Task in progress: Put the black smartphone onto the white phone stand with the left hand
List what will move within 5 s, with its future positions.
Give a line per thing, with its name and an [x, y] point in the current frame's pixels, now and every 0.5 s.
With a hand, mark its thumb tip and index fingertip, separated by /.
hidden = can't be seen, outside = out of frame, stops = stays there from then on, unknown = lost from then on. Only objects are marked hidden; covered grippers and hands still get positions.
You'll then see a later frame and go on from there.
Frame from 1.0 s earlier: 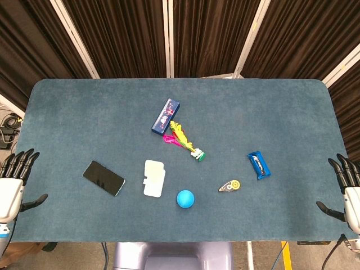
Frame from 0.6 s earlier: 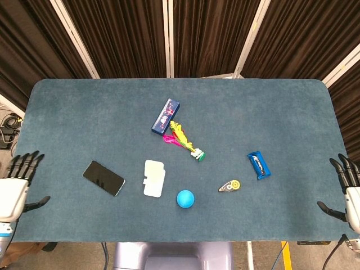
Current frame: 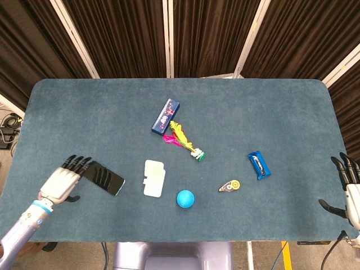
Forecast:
black smartphone: [104, 178] [104, 178] [104, 178] [103, 174] [114, 162] [135, 156] [148, 159] [151, 163] [152, 165] stops
left robot hand: [79, 197]/[93, 162] [93, 191]/[110, 167] [97, 190]/[114, 170] [97, 184]/[113, 166] [106, 171]/[125, 158] [126, 160]/[148, 157] [137, 158]/[161, 158] [140, 160]/[163, 158] [142, 163]/[165, 160] [143, 163]/[168, 160] [142, 161]/[179, 168]
right robot hand: [319, 200]/[332, 157] [317, 200]/[328, 157] [317, 200]/[327, 157] [317, 199]/[328, 157] [320, 198]/[332, 156] [325, 197]/[339, 155] [329, 196]/[346, 155] [331, 196]/[349, 155] stops

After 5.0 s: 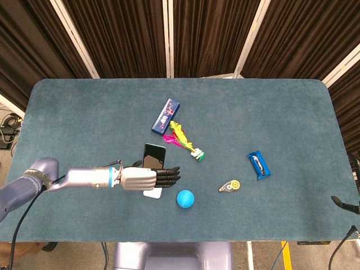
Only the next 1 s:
left robot hand: [142, 161]/[179, 168] [133, 151]/[167, 149] [97, 156]/[106, 121]

